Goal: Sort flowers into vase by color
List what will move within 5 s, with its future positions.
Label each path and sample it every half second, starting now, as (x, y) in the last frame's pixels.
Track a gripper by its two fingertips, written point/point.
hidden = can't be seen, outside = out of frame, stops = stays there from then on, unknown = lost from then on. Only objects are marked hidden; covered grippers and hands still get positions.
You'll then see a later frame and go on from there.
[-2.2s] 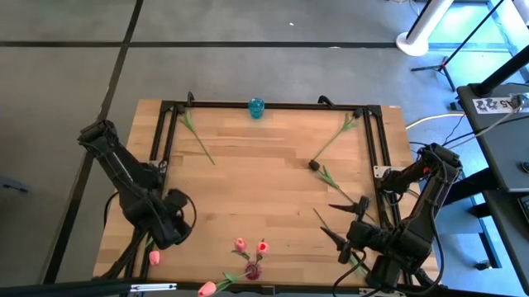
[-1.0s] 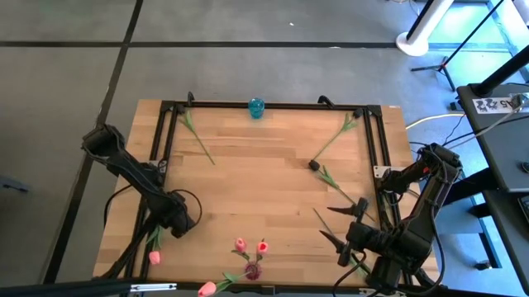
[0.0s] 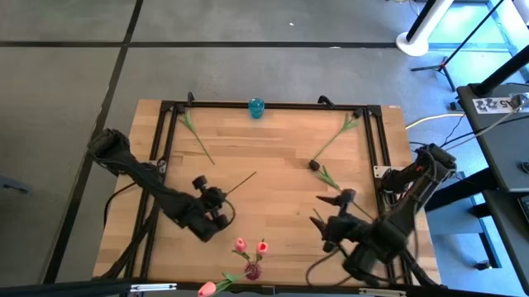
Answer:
pink tulip: (218, 198) (232, 195) (238, 194) (237, 194) (241, 193) (258, 189) (287, 200) (288, 203) (290, 203) stops
robot's left gripper: (226, 195)/(226, 195) (239, 192)/(240, 195) (224, 189)/(227, 194) (215, 197)/(216, 201) (215, 196)/(216, 198) (215, 199)/(216, 202) (214, 199)/(215, 202) (215, 195)/(216, 198) (206, 186)/(208, 189) (195, 177)/(197, 179) (196, 177)/(197, 179)
robot's right gripper: (310, 217)/(317, 198) (304, 218)/(307, 201) (295, 215)/(297, 198) (265, 205)/(264, 188) (260, 190)/(261, 179) (271, 188)/(271, 187) (316, 208)/(316, 203) (285, 208)/(286, 196) (279, 202)/(281, 193) (287, 207)/(287, 201) (286, 205)/(286, 203)

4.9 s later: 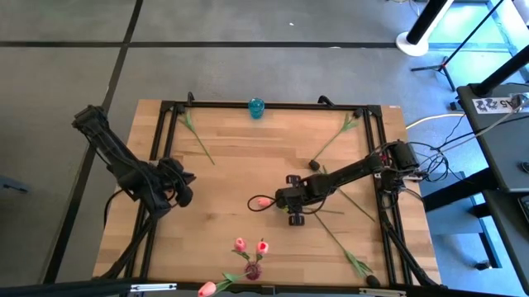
pink tulip: (296, 206) (296, 210) (314, 230) (303, 262) (289, 280) (274, 273) (261, 267) (259, 268) stops
robot's left gripper: (194, 176)/(195, 178) (197, 178)/(199, 180) (198, 178)/(200, 179) (200, 174)/(202, 176) (203, 178)/(205, 180) (204, 176)/(205, 178) (204, 176)/(205, 178) (204, 176)/(205, 178) (203, 171)/(206, 175) (200, 149)/(206, 150) (190, 133)/(196, 131)
robot's right gripper: (287, 205)/(287, 201) (274, 197)/(274, 196) (300, 227)/(300, 227) (298, 264)/(298, 264) (284, 279)/(284, 279) (271, 270)/(271, 270) (259, 266)/(258, 265) (255, 270)/(254, 262) (263, 283)/(262, 264) (280, 287)/(279, 264) (286, 271)/(288, 251)

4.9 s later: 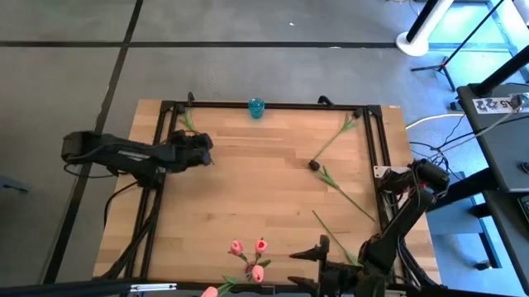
black tulip: (195, 134) (195, 134) (196, 135) (213, 150) (231, 165) (243, 167) (253, 171) (259, 178) (262, 179) (268, 170) (276, 141)
robot's left gripper: (191, 136)/(197, 134) (192, 131)/(198, 128) (193, 132)/(195, 131) (211, 148)/(211, 148) (233, 164)/(233, 164) (243, 165)/(243, 165) (254, 170)/(254, 170) (258, 184)/(258, 184) (257, 185)/(257, 185) (253, 182)/(254, 187) (220, 169)/(222, 174)
robot's right gripper: (287, 275)/(289, 255) (282, 265)/(284, 246) (284, 262)/(286, 243) (285, 261)/(287, 242) (285, 264)/(286, 244) (279, 241)/(282, 224) (276, 219)/(279, 202) (270, 186)/(272, 170) (264, 177)/(266, 169) (267, 170)/(267, 170) (281, 114)/(282, 113)

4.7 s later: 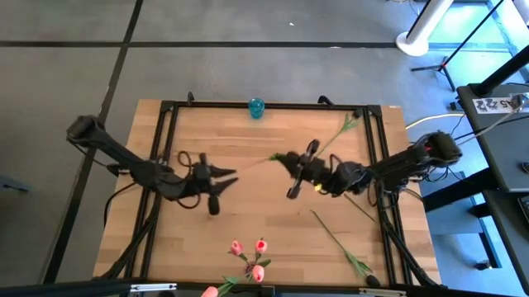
black tulip: (276, 158) (275, 130) (274, 102) (273, 80) (271, 83) (269, 87) stops
robot's left gripper: (236, 172)/(238, 179) (220, 172)/(222, 176) (221, 175)/(223, 180) (226, 165)/(228, 170) (233, 150)/(235, 155) (234, 155)/(235, 161) (234, 163)/(234, 169) (232, 170)/(232, 176) (230, 182)/(230, 188) (229, 187)/(228, 193) (229, 187)/(228, 193)
robot's right gripper: (276, 155)/(276, 155) (280, 88)/(281, 88) (272, 71)/(273, 71) (269, 76)/(269, 75) (265, 83)/(268, 79) (267, 88)/(276, 76) (275, 77)/(287, 65) (288, 89)/(300, 74) (311, 173)/(319, 157) (324, 185)/(335, 174) (324, 172)/(328, 169)

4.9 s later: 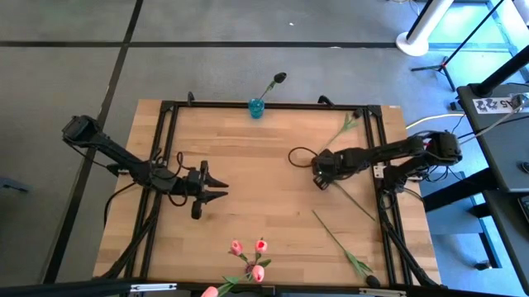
black tulip: (339, 189) (312, 179) (285, 169) (269, 170) (268, 178) (267, 176) (257, 146) (220, 80) (217, 64) (228, 65) (233, 66)
robot's left gripper: (229, 187)/(228, 193) (231, 188)/(230, 195) (244, 180)/(245, 187) (261, 169)/(262, 178) (268, 177)/(267, 190) (272, 175)/(272, 184) (261, 149)/(261, 149) (223, 76)/(223, 76) (224, 67)/(224, 67) (230, 60)/(230, 60) (236, 63)/(236, 63)
robot's right gripper: (326, 174)/(332, 169) (298, 165)/(299, 164) (268, 155)/(268, 155) (267, 169)/(267, 169) (267, 178)/(267, 178) (266, 177)/(266, 177) (272, 180)/(278, 165) (283, 225)/(287, 207) (281, 228)/(284, 212) (277, 217)/(281, 202) (274, 210)/(279, 195)

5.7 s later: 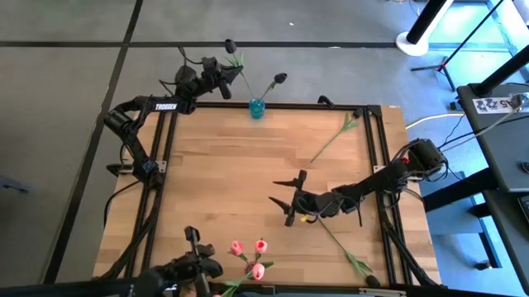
black tulip: (241, 72) (243, 79) (245, 85) stops
robot's left gripper: (242, 67)/(242, 67) (247, 77)/(248, 82) (233, 75)/(237, 82) (211, 85)/(216, 92) (205, 136)/(204, 145) (213, 168)/(210, 177) stops
robot's right gripper: (269, 197)/(273, 183) (270, 194)/(275, 181) (271, 191)/(277, 177) (281, 190)/(286, 177) (281, 192)/(286, 178) (285, 192)/(289, 179) (300, 217)/(303, 202) (330, 233)/(340, 224) (346, 236)/(357, 228) (343, 251)/(353, 242) (352, 267)/(360, 257)

